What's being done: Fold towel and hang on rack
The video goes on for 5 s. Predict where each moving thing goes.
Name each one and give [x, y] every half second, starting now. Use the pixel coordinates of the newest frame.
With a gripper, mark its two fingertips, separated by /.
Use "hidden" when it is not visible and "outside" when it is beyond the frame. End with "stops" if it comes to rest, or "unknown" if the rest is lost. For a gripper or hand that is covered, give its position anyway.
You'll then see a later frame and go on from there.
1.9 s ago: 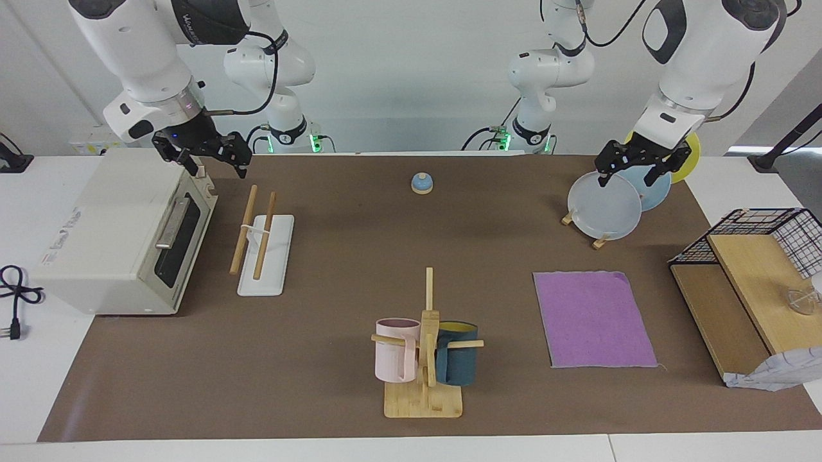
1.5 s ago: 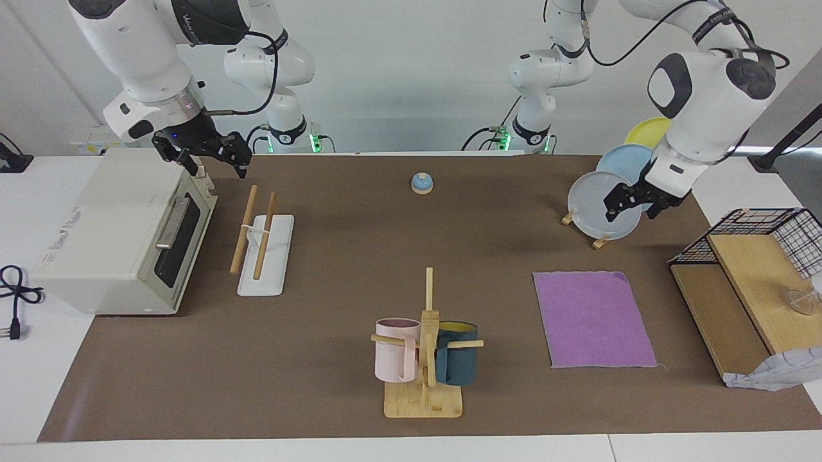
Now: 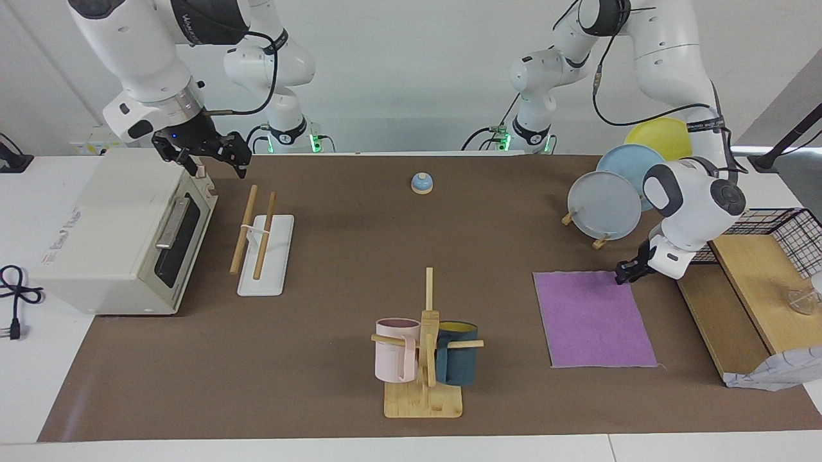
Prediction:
purple and gray towel: [595, 318] [595, 318] [595, 318] [591, 317] [573, 316] [556, 314] stops
robot's left gripper: [619, 283]/[633, 279] [623, 282]/[629, 281] [625, 281]/[625, 281] [623, 277]/[624, 277] [536, 266]/[537, 266] [536, 269]/[551, 271] [543, 269]/[581, 274] [552, 282]/[586, 287] [553, 289]/[577, 293] [561, 290]/[568, 292] [566, 283]/[567, 283]
robot's right gripper: [197, 172]/[242, 175] [247, 179]/[290, 175] [298, 177]/[330, 178] [358, 169]/[383, 176] [396, 165]/[420, 173] [395, 170]/[417, 179] stops

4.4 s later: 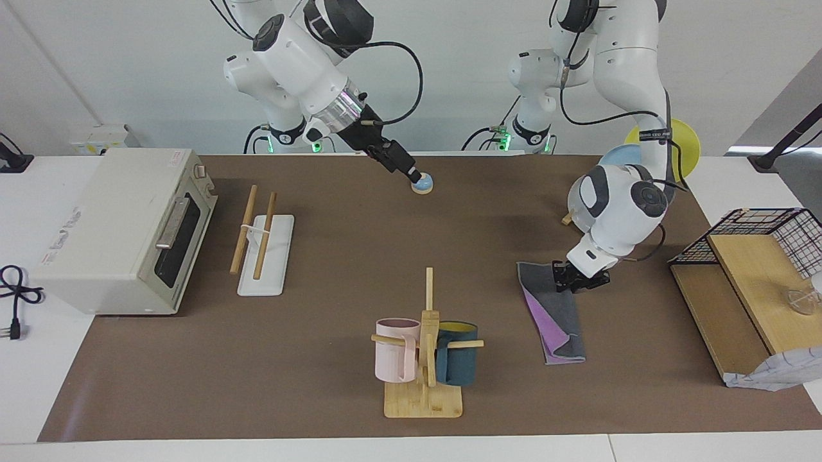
purple and gray towel: [552, 311] [553, 309] [570, 303] [520, 248] [511, 229] [481, 228] [481, 226] [485, 227] [481, 228] [467, 234] [410, 232]
robot's left gripper: [558, 290]/[571, 293] [564, 286]/[565, 286] [562, 259]/[563, 259] [534, 233]/[534, 232] [521, 208]/[521, 208] [496, 208]/[495, 208] [494, 208]/[494, 207] [493, 207]/[493, 207] [491, 209]/[488, 202] [504, 216]/[494, 184] [573, 227]/[568, 202]
robot's right gripper: [396, 170]/[417, 180] [396, 170]/[418, 180] [400, 168]/[421, 178] [430, 166]/[438, 184] [456, 179]/[451, 207] [470, 177]/[463, 209] [480, 183]/[478, 205] [474, 201]/[474, 202] [473, 202]/[473, 202] [472, 197]/[472, 198] [399, 198]/[399, 198]

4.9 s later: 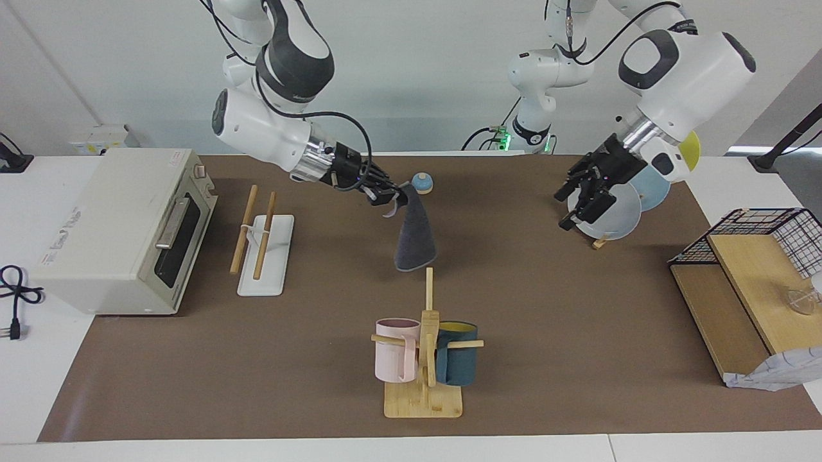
purple and gray towel: [414, 232] [369, 234] [324, 236] [307, 238] [280, 241] [260, 239] [252, 239] [248, 234] [248, 232] [260, 235] [261, 235]
robot's left gripper: [564, 227]/[558, 200] [608, 224]/[629, 209] [619, 200]/[659, 195] [601, 176]/[642, 173] stops
robot's right gripper: [407, 198]/[407, 198] [348, 201]/[348, 201] [309, 209]/[309, 209] [279, 215]/[280, 215] [245, 213]/[246, 213] [216, 216]/[216, 216] [217, 213]/[218, 213] [213, 214]/[214, 214] [210, 215]/[211, 214] [194, 218]/[224, 207] [188, 204]/[232, 196]

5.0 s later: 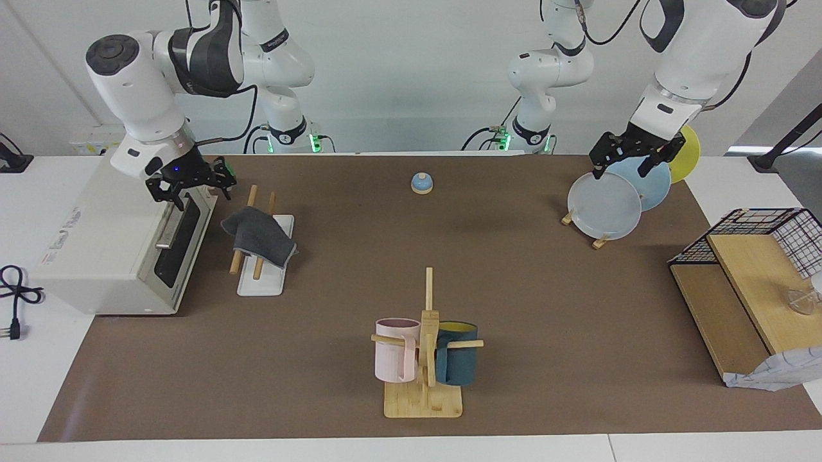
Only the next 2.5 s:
robot's right gripper: [189, 203]/[233, 195] [186, 186]/[232, 182] stops

